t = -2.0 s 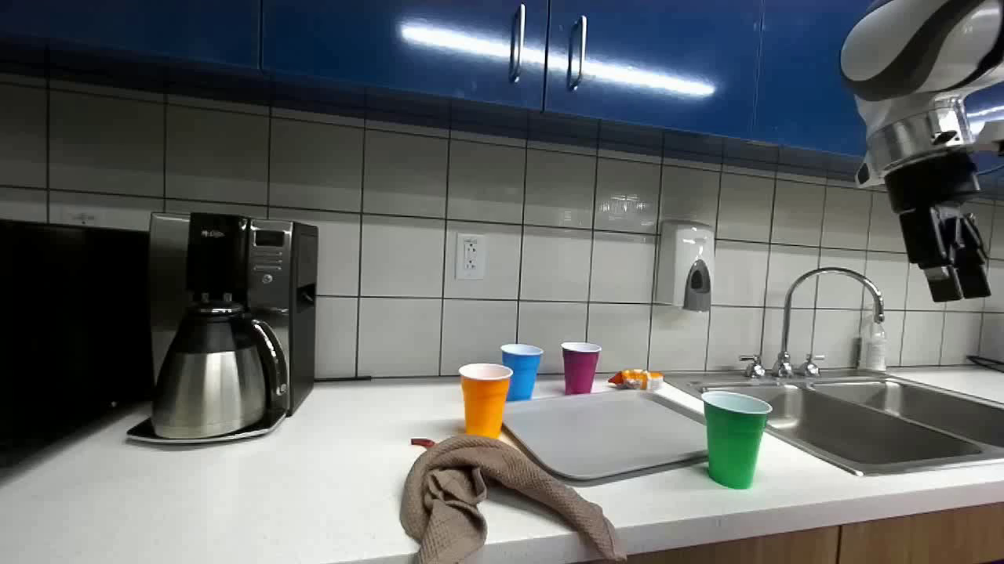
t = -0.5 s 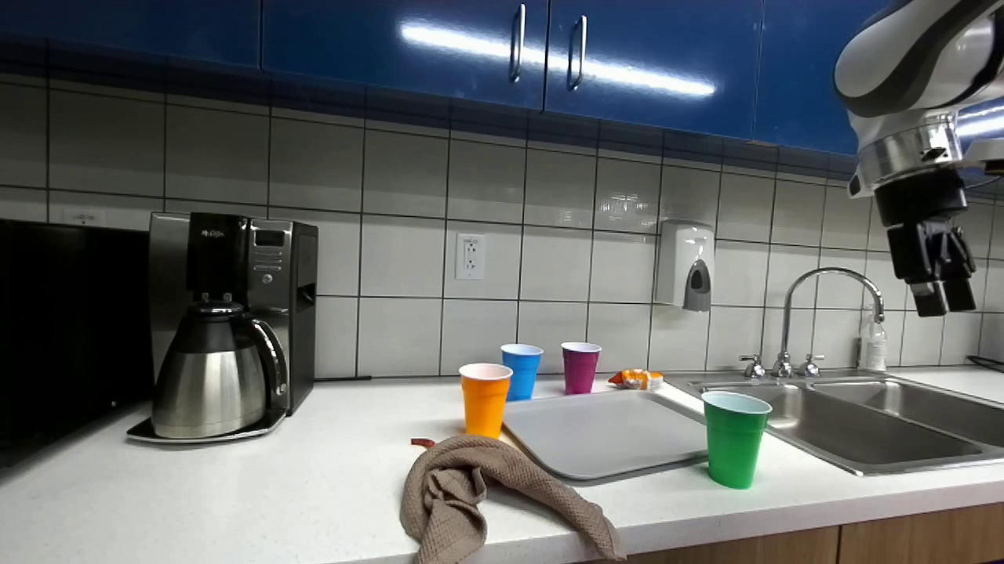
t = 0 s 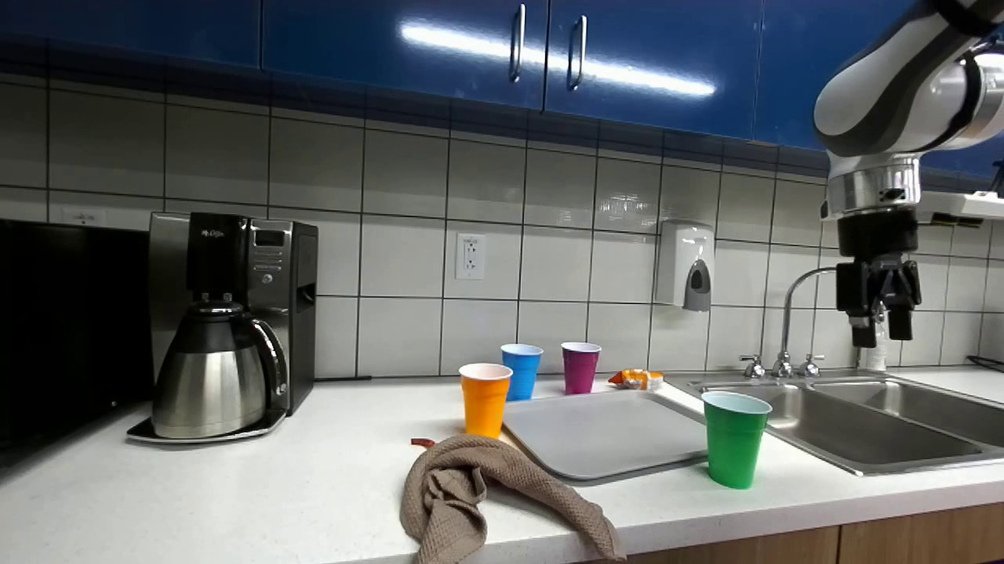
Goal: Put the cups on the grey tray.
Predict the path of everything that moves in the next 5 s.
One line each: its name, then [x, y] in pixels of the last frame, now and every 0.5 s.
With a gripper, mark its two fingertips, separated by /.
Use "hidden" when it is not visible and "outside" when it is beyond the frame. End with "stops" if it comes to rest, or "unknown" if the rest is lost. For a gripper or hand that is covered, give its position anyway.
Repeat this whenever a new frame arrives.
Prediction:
green plastic cup: [734, 439] [734, 439] [734, 439] [734, 439] [735, 439] [738, 439] [741, 440] [744, 440] [746, 428] [736, 397] [719, 378]
gripper: [898, 339]/[869, 346] [847, 361]/[812, 369] [825, 374]/[784, 381] [814, 384]/[769, 391] [803, 398]/[755, 405] [794, 408]/[751, 415] [780, 418]/[765, 420] [770, 413]/[767, 414] [772, 405]/[769, 406] [762, 369]/[759, 369] [746, 354]/[743, 353]

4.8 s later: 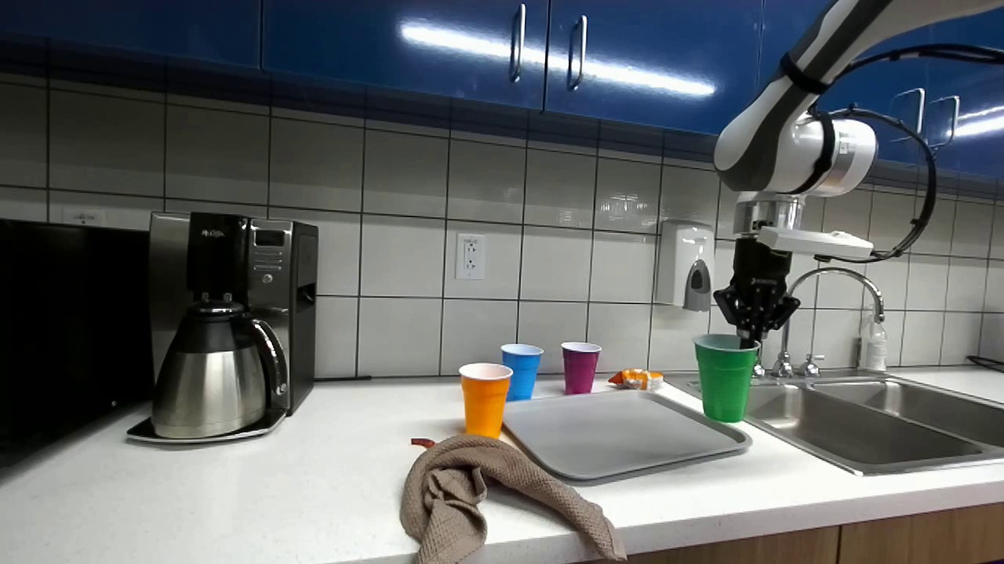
green plastic cup: [725, 376] [712, 382] [701, 396] [694, 401] [691, 405] stops
gripper: [752, 355]/[749, 354] [738, 361]/[735, 361] [727, 378]/[724, 377] [719, 383]/[716, 383] [718, 386]/[708, 384] [734, 383]/[695, 378] [748, 359]/[699, 355] [750, 355]/[703, 355] [750, 356]/[703, 355] [746, 355]/[699, 355] [710, 359]/[664, 357]

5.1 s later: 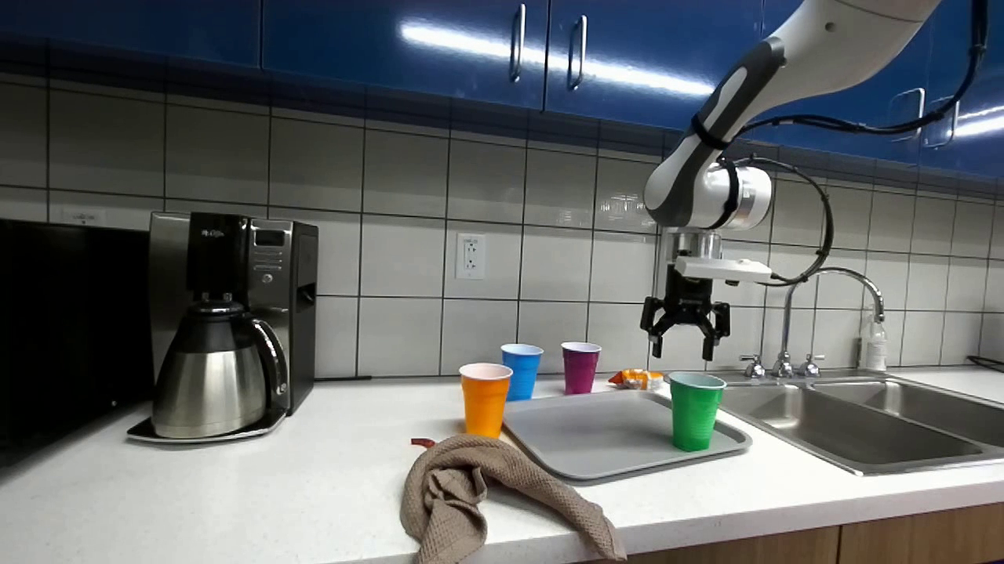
gripper: [705, 359]/[660, 358] [677, 357]/[634, 355] [658, 358]/[617, 353] [643, 351]/[603, 344] [629, 354]/[591, 346] [620, 357]/[583, 349] [618, 361]/[582, 353] [607, 366]/[591, 363] [601, 365]/[600, 364] [600, 360]/[599, 360] [598, 344]/[597, 344]

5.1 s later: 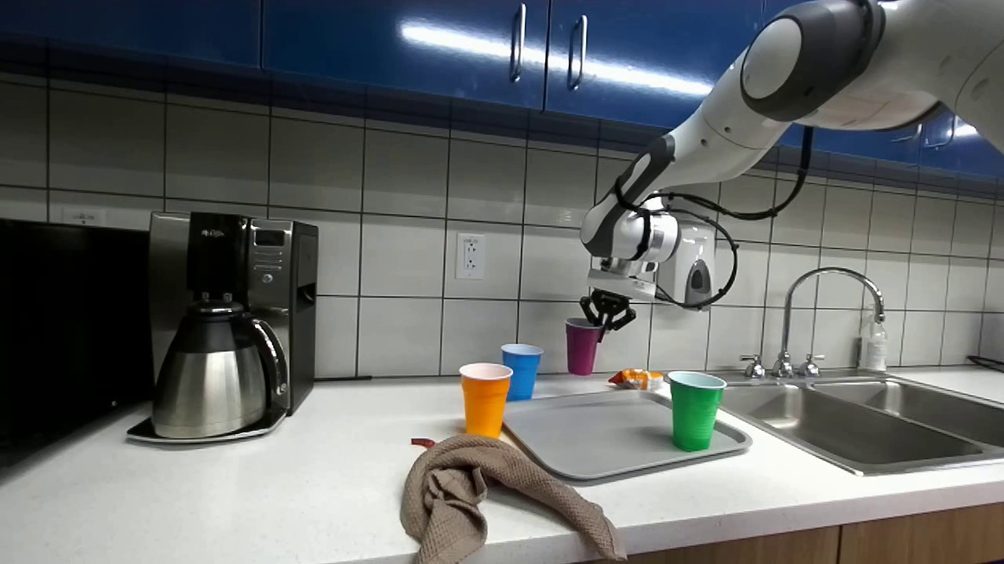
purple plastic cup: [582, 345] [597, 353] [610, 369] [618, 382] stops
gripper: [599, 341]/[598, 341] [614, 348]/[613, 347] [629, 361]/[628, 361] [637, 374]/[634, 374] [654, 368]/[625, 364] [666, 344]/[623, 337] [655, 339]/[612, 334] [625, 340]/[583, 335] [599, 350]/[556, 343] [579, 359]/[535, 352] [561, 360]/[516, 353]

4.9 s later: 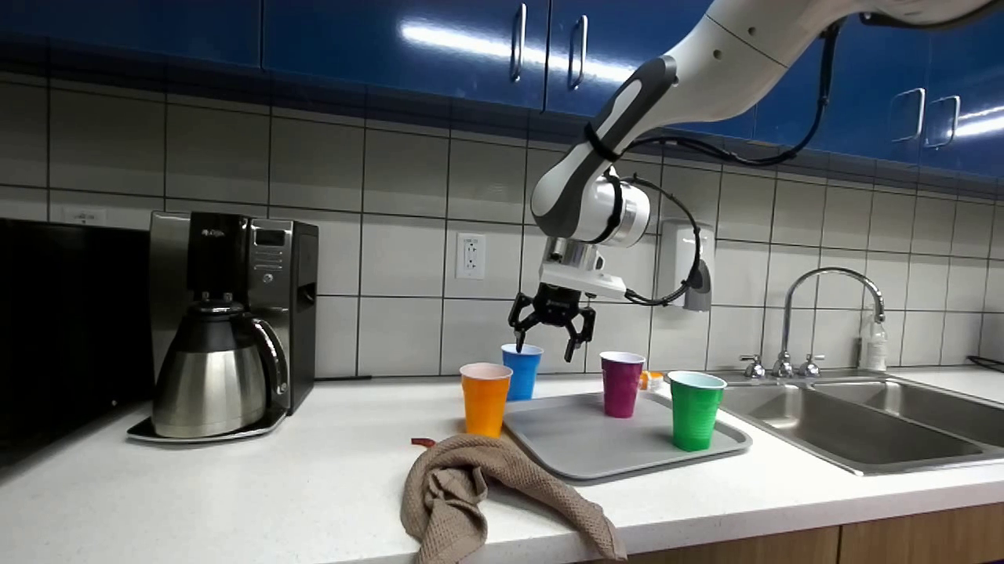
orange plastic cup: [485, 399] [485, 399] [485, 399] [485, 399] [485, 399] [484, 399] [480, 399] [473, 380] [498, 368] [533, 367] [562, 385]
gripper: [565, 360]/[520, 352] [549, 362]/[503, 355] [538, 370]/[491, 367] [536, 377]/[489, 377] [531, 389]/[485, 390] [514, 388]/[491, 389] [502, 388]/[501, 388] [493, 372]/[492, 371] [516, 349]/[515, 349] [553, 356]/[552, 355] [588, 375]/[587, 374]

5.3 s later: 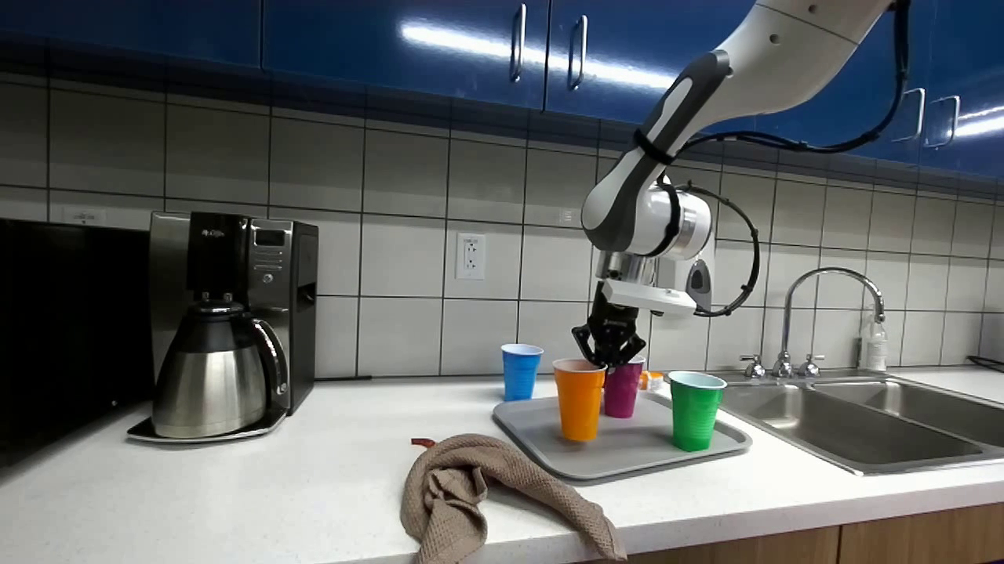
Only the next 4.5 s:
gripper: [599, 386]/[598, 386] [613, 399]/[598, 398] [629, 391]/[589, 389] [631, 371]/[586, 369] [617, 349]/[574, 345] [602, 344]/[560, 341] [590, 349]/[550, 346] [575, 350]/[536, 346] [563, 349]/[525, 346] [560, 356]/[523, 352]

